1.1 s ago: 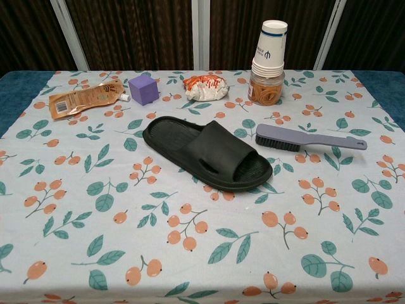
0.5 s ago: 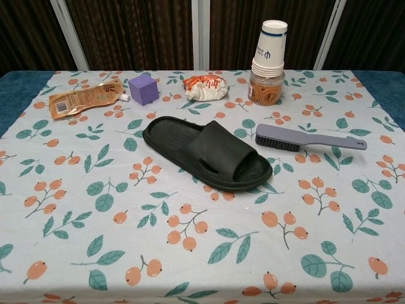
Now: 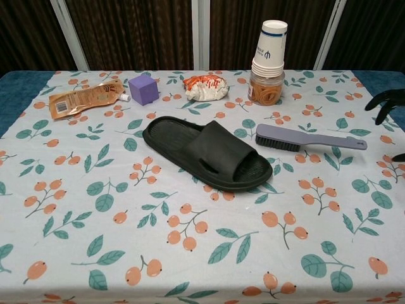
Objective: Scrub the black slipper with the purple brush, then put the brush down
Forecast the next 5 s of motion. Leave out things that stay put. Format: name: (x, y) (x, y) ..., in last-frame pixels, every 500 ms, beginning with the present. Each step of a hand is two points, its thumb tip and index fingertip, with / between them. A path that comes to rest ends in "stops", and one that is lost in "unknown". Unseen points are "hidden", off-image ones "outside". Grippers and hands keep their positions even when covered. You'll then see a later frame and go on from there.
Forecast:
purple brush: (308, 139) (308, 139) (308, 139) (309, 141) (308, 135) (309, 114) (322, 74) (326, 59) (319, 67) (312, 84) (267, 115)
left robot hand: outside outside outside outside outside outside (63, 124)/(112, 58) (93, 134)/(141, 78) (143, 150)/(189, 112) (151, 150)/(185, 123) (149, 151)/(184, 124)
right robot hand: (393, 160)/(366, 109) (355, 163)/(337, 131) (335, 168)/(324, 144) (325, 167)/(319, 144) (318, 154)/(313, 140) (321, 132)/(315, 122) (339, 96)/(329, 84) (344, 83)/(333, 70) (336, 89)/(327, 77) (329, 105)/(320, 94) (286, 129)/(276, 118)

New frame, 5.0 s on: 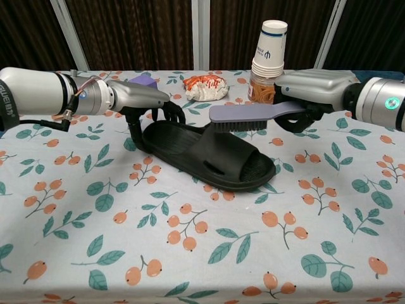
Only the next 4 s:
purple brush: (267, 115) (256, 128) (261, 139) (248, 131) (252, 128) (250, 157) (291, 116) (316, 129) (316, 149)
left robot hand: (149, 151)/(184, 124) (147, 152)/(182, 125) (145, 152)/(181, 125) (144, 152)/(180, 125) (143, 152)/(179, 125) (142, 152)/(178, 125) (138, 139)/(179, 105) (112, 107)/(149, 51) (68, 92)/(104, 28)
right robot hand: (286, 129)/(276, 118) (278, 138)/(266, 129) (284, 148)/(271, 138) (270, 143)/(257, 132) (274, 140)/(261, 130) (274, 165)/(260, 155) (312, 132)/(300, 121) (334, 144)/(320, 129) (330, 165)/(304, 137)

